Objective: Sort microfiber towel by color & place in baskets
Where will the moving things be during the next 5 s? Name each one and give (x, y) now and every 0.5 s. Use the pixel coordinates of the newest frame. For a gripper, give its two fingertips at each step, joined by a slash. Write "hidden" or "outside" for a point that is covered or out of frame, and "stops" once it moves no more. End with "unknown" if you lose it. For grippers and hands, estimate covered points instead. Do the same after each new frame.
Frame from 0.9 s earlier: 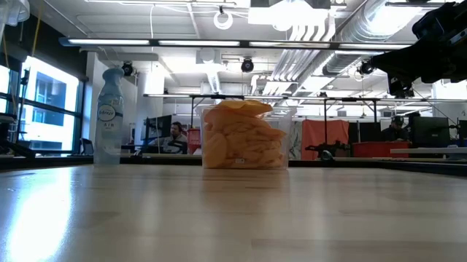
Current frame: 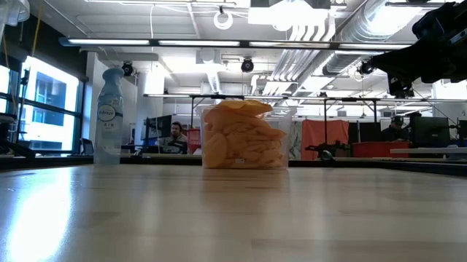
robot's left gripper: outside outside outside outside outside (106, 8)/(105, 8) (120, 54)/(120, 54) (124, 55)/(124, 55) (114, 53)/(114, 53) (113, 60)/(113, 60) (113, 60)/(113, 60)

